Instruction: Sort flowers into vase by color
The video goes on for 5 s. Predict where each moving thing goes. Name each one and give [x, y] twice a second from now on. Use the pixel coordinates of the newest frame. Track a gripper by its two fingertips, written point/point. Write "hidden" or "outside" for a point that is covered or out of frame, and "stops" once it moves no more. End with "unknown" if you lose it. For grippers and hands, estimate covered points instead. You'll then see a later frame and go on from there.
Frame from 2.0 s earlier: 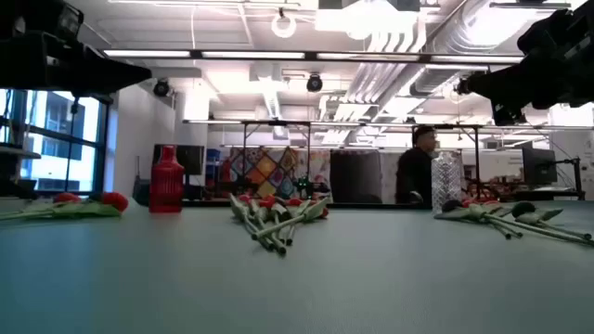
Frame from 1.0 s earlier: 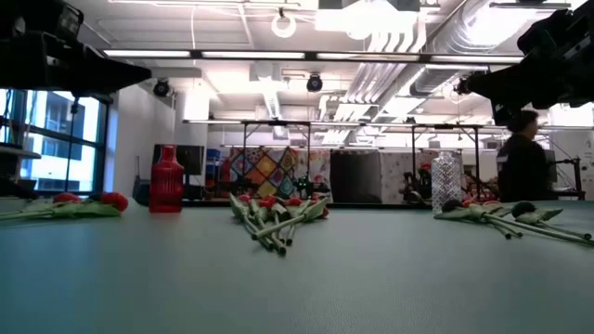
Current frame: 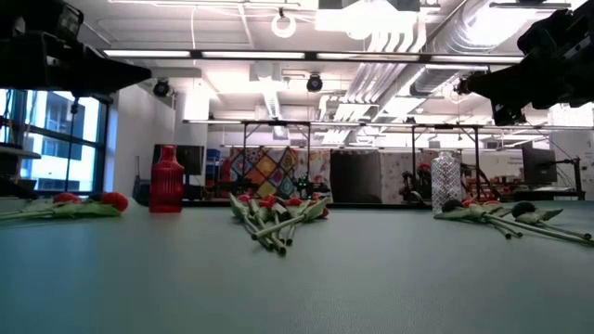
robot's left gripper: [151, 75]/[151, 75] [151, 75]/[151, 75] [151, 75]/[151, 75] [151, 75]/[151, 75] [151, 65]/[151, 65] [150, 57]/[150, 57] stops
robot's right gripper: [469, 86]/[469, 86] [469, 86]/[469, 86] [468, 65]/[468, 66] [455, 76]/[455, 77] [444, 89]/[449, 97] [440, 55]/[442, 69] [439, 53]/[440, 71] [437, 65]/[438, 79] [435, 78]/[436, 82] [436, 99]/[436, 99] [437, 102]/[437, 103]

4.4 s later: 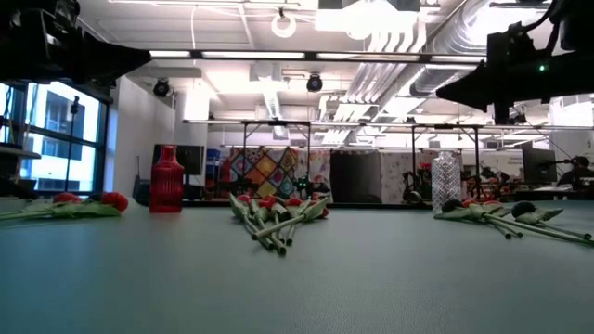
robot's left gripper: [150, 57]/[150, 57] [151, 58]/[151, 58] [152, 47]/[152, 47] [154, 50]/[154, 50] [156, 61]/[156, 61] [154, 77]/[154, 77] [154, 86]/[156, 84] [172, 94]/[175, 91] [176, 103]/[180, 99] [184, 112]/[187, 109] [186, 117]/[188, 114]
robot's right gripper: [436, 95]/[436, 95] [436, 101]/[436, 101] [437, 103]/[437, 103] [451, 130]/[451, 130] [473, 141]/[473, 141] [477, 162]/[477, 162] [478, 164]/[479, 164] [518, 176]/[518, 177] [526, 175]/[526, 175] [516, 179]/[516, 179] [531, 183]/[532, 183]

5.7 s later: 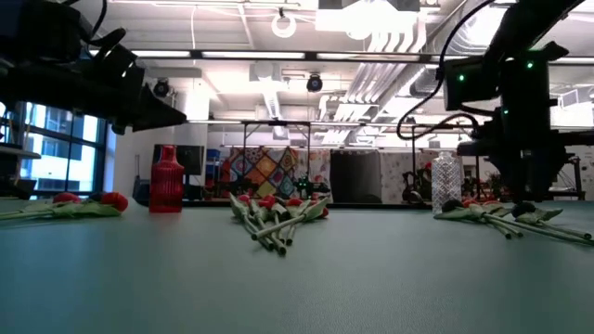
black tulip: [546, 222] [545, 222] [544, 223] [528, 187] [509, 143] [490, 102] [474, 77] [457, 69] [447, 79] [444, 85] [440, 109]
robot's right gripper: [523, 203]/[541, 202] [527, 212]/[539, 210] [535, 223]/[545, 221] [548, 205]/[548, 205] [505, 151]/[506, 151] [472, 53]/[472, 53] [460, 26]/[460, 26] [453, 29]/[453, 29] [442, 37]/[442, 37] [441, 45]/[441, 45] [434, 80]/[434, 80]

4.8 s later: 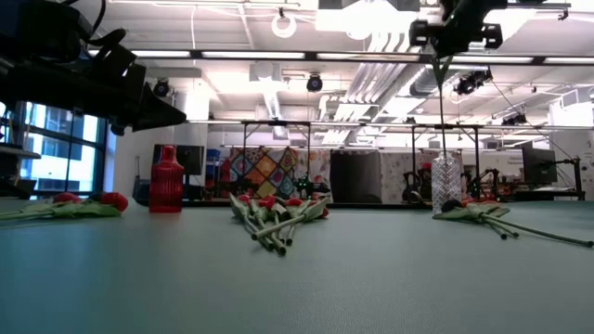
black tulip: [441, 96] [440, 127] [446, 130] [438, 133] stops
black tulip: [496, 221] [496, 221] [496, 221] [496, 221] [496, 221] [496, 221] [496, 221] [496, 221] [495, 212] [494, 197] [486, 157]
robot's right gripper: [435, 60]/[435, 60] [433, 93]/[433, 93] [438, 97]/[438, 97] [429, 95]/[445, 93] [441, 61]/[459, 62] [466, 117]/[485, 120] [452, 180]/[469, 182] [447, 201]/[463, 203] [456, 212]/[467, 213] [447, 203]/[448, 203] [429, 103]/[429, 103]

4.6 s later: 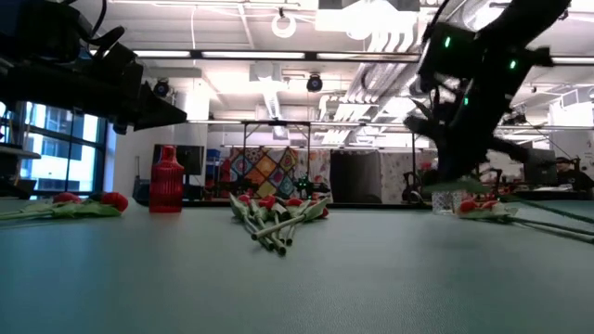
black tulip: [494, 194] [484, 148] [474, 103] [475, 71] [468, 50] [455, 52] [454, 72] [448, 82] [447, 110] [445, 134] [442, 132]
robot's right gripper: [439, 186]/[439, 186] [435, 88]/[435, 88] [461, 51]/[461, 51] [477, 26]/[477, 26] [432, 8]/[432, 8] [445, 12]/[445, 12] [452, 26]/[452, 26] [448, 34]/[448, 34] [437, 67]/[437, 67] [437, 105]/[437, 105] [429, 98]/[442, 98]

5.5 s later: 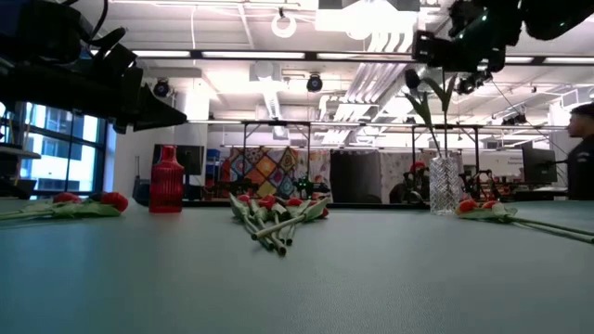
black tulip: [432, 129] [432, 128] [403, 163] [373, 199] stops
black tulip: [445, 122] [426, 99] [410, 153] [394, 206] stops
clear textured glass vase: [444, 183] [444, 183] [446, 192] [448, 201] [447, 201] [447, 201] [447, 201] [447, 201] [450, 201] stops
robot's left gripper: [185, 121]/[187, 119] [186, 121]/[188, 119] [190, 111]/[191, 105] [190, 108]/[191, 101] [189, 110]/[191, 104] [189, 112]/[190, 109] [181, 135]/[183, 133] stops
robot's right gripper: [426, 67]/[440, 69] [398, 39]/[407, 44] [378, 85]/[387, 89] [405, 47]/[414, 53] [418, 106]/[426, 105] [428, 162]/[426, 157] [430, 188]/[421, 183] [435, 199]/[423, 193] [441, 213]/[427, 208] [444, 211]/[433, 207] [427, 195]/[420, 192]

